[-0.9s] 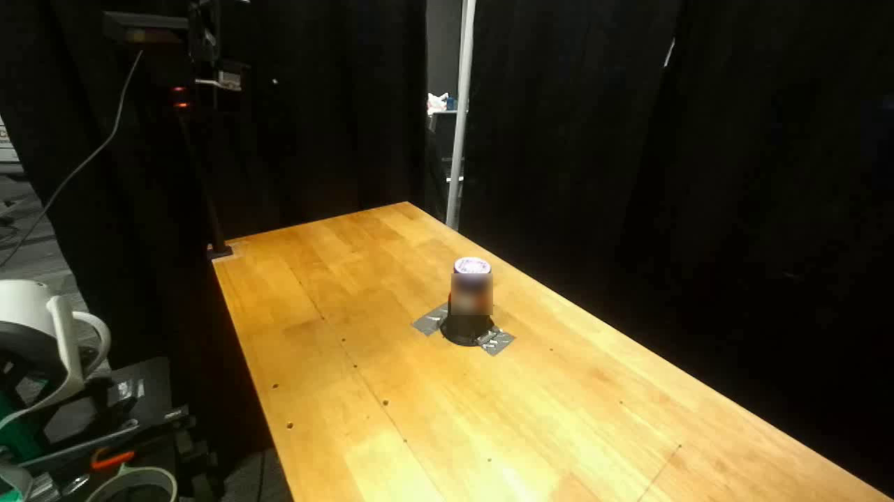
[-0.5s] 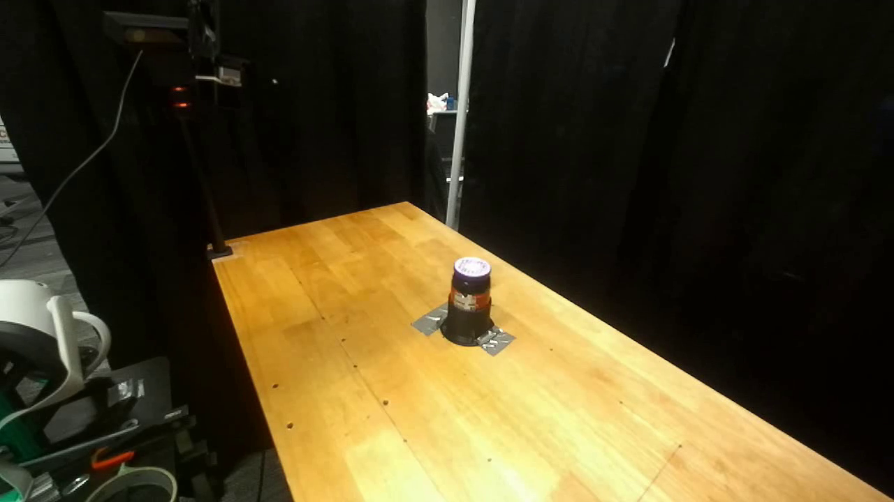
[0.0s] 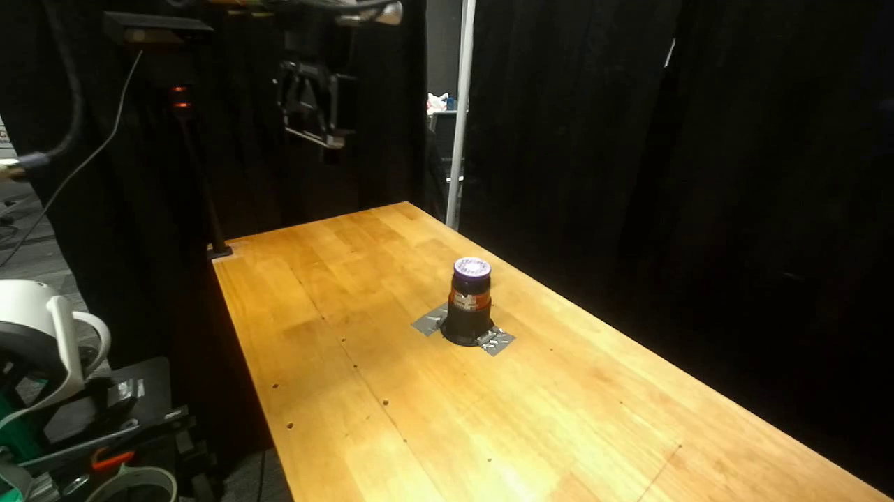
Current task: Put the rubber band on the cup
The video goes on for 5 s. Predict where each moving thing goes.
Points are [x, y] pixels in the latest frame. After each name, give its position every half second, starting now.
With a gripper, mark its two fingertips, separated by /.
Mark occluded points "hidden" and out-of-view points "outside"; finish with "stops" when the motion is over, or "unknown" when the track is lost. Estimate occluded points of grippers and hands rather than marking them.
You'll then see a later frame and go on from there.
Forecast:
thin tan rubber band: [310, 137] [368, 177] [426, 218] [473, 254] [477, 269] [466, 276] [454, 281] [453, 283] [461, 280] [471, 276] [471, 276]
black robot gripper: [292, 144]/[332, 160] [348, 182]/[389, 200] [405, 220]/[445, 239] [451, 254]/[491, 273] [456, 267]/[495, 287] [443, 277]/[485, 297] [421, 283]/[464, 304] [417, 289]/[452, 305] [419, 288]/[435, 298] [409, 273]/[424, 283] [388, 267]/[403, 273]

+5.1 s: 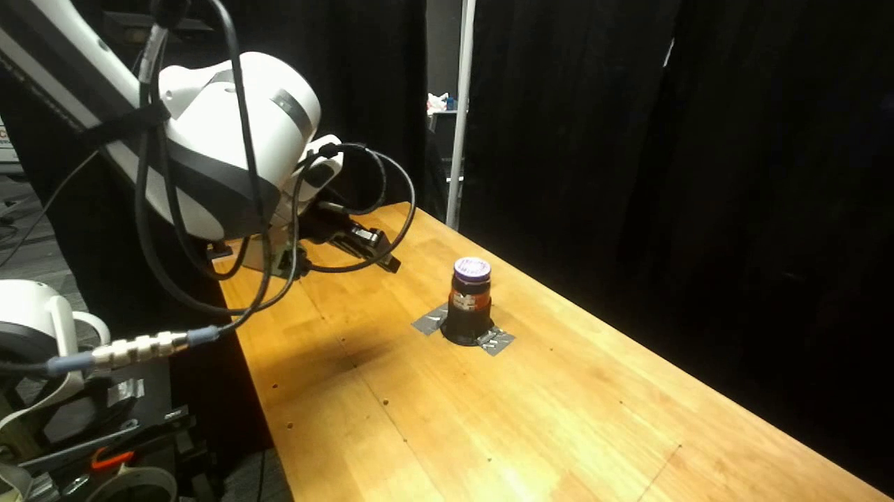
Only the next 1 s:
black robot gripper: [383, 265]/[397, 271] [358, 283]/[374, 288] [362, 300]/[386, 307]

